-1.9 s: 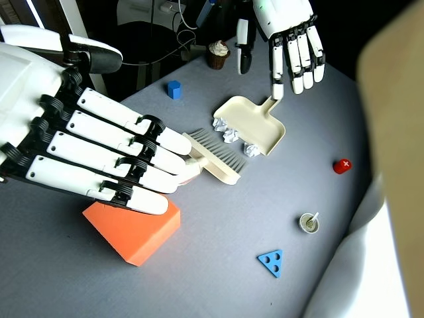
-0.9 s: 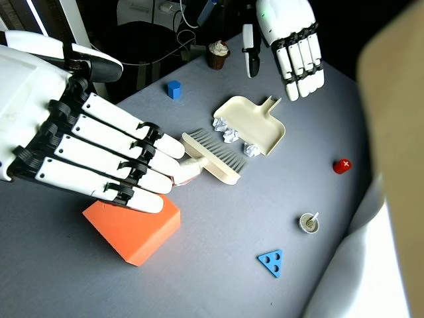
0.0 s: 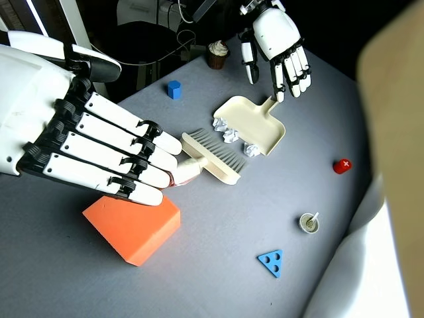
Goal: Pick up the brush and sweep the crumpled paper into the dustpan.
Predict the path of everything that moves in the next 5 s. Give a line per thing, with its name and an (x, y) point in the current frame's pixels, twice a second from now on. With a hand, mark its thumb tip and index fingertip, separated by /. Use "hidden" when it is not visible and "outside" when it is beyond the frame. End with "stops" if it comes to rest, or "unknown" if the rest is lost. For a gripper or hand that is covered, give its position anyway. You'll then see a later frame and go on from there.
left robot hand: (118, 70)/(180, 148) (118, 71)/(179, 146) (117, 70)/(179, 144) (117, 70)/(179, 144) (117, 70)/(178, 144) (113, 91)/(178, 143) (115, 108)/(178, 145) (118, 126)/(179, 147) (122, 139)/(183, 142) (129, 146)/(192, 138) (139, 150)/(201, 138)
right robot hand: (254, 82)/(280, 101) (253, 89)/(280, 107) (252, 96)/(278, 113) (249, 99)/(274, 117) (254, 101)/(270, 109) (253, 99)/(268, 109) (255, 101)/(270, 110) (258, 102)/(272, 112) (261, 103)/(275, 113) stops

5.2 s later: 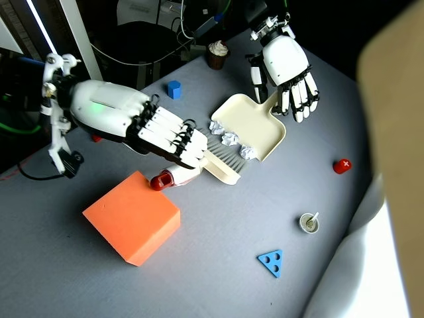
cream hand brush with red handle tip: (204, 160) (204, 160) (204, 160) (204, 160) (204, 160) (201, 159) (190, 158) (180, 155) (178, 154) (180, 150) (183, 144)
large orange block: (132, 219) (132, 219) (132, 219) (133, 219) (133, 220) (134, 219) (133, 219) (129, 226) (129, 230) stops
left robot hand: (145, 151)/(205, 140) (163, 160)/(222, 148) (168, 167)/(229, 158) (171, 168)/(232, 159) (172, 168)/(229, 163) (170, 174)/(216, 169) (163, 186)/(201, 171) (162, 191)/(197, 171) (169, 189)/(202, 170) (171, 186)/(205, 169) (172, 184)/(206, 169)

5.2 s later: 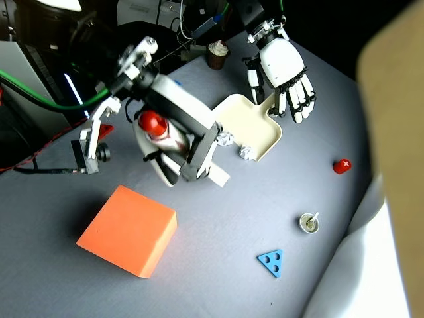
cream hand brush with red handle tip: (184, 142) (198, 132) (212, 121) (225, 111) (224, 120) (223, 129) (224, 122) (226, 114) (218, 115) (197, 133) (182, 139)
crumpled paper ball: (215, 128) hidden hidden hidden hidden hidden hidden hidden hidden (225, 116) (225, 117)
crumpled paper ball: (225, 138) hidden hidden hidden hidden hidden hidden hidden hidden (242, 116) (242, 117)
crumpled paper ball: (248, 152) (249, 148) (250, 143) (251, 138) (249, 138) (248, 137) (249, 134) stops
left robot hand: (172, 184)/(207, 168) (190, 170)/(221, 155) (208, 156)/(235, 141) (226, 142)/(250, 128) (220, 154)/(244, 141) (213, 166)/(239, 154) (220, 155)/(245, 142) (226, 145)/(250, 131) (219, 147)/(246, 133) (188, 170)/(221, 150) (173, 174)/(209, 156)
right robot hand: (258, 104)/(272, 113) (258, 104)/(272, 113) (258, 104)/(272, 114) (258, 105)/(272, 114) (257, 105)/(271, 114) (256, 105)/(270, 115) (257, 105)/(270, 115) (258, 105)/(270, 115) (257, 105)/(271, 115) (256, 106)/(269, 116) (251, 107)/(279, 123)

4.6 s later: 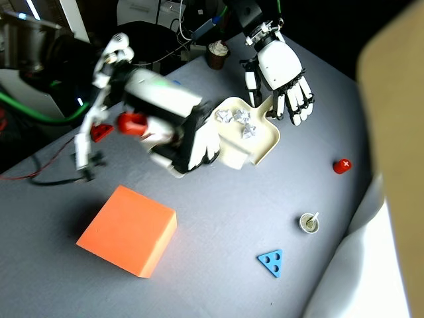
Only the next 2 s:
cream hand brush with red handle tip: (192, 137) (179, 139) (179, 144) (190, 151) (190, 151)
left robot hand: (180, 175)/(215, 154) (171, 174)/(207, 156) (163, 162)/(210, 157) (149, 148)/(210, 160) (131, 152)/(193, 166)
right robot hand: (256, 106)/(269, 116) (250, 107)/(281, 125) (249, 106)/(292, 127) (254, 100)/(301, 122) (254, 97)/(305, 119)

